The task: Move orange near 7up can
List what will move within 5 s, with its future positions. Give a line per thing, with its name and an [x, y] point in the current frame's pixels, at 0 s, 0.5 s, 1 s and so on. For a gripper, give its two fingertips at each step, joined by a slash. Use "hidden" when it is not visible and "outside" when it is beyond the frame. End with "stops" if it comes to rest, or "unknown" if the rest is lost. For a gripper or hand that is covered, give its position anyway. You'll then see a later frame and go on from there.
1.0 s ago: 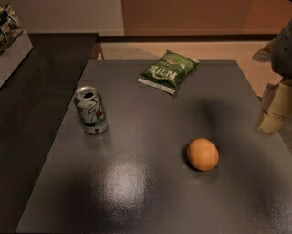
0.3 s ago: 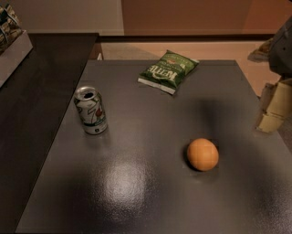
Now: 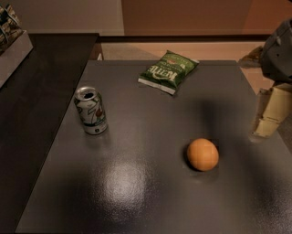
orange: [203, 154] [203, 154] [203, 154] [203, 154] [203, 154] [202, 155] [196, 150] [174, 141] [149, 135] [141, 127] [133, 118]
robot gripper: [239, 64]/[254, 140] [214, 83]/[244, 160] [198, 105]/[235, 181] [191, 117]/[229, 192] [185, 133]/[217, 191] [185, 141]/[206, 180] [179, 140]/[195, 172] [159, 131]/[173, 162] [136, 124]/[147, 156] [129, 116]/[139, 146] [122, 108]/[130, 137]

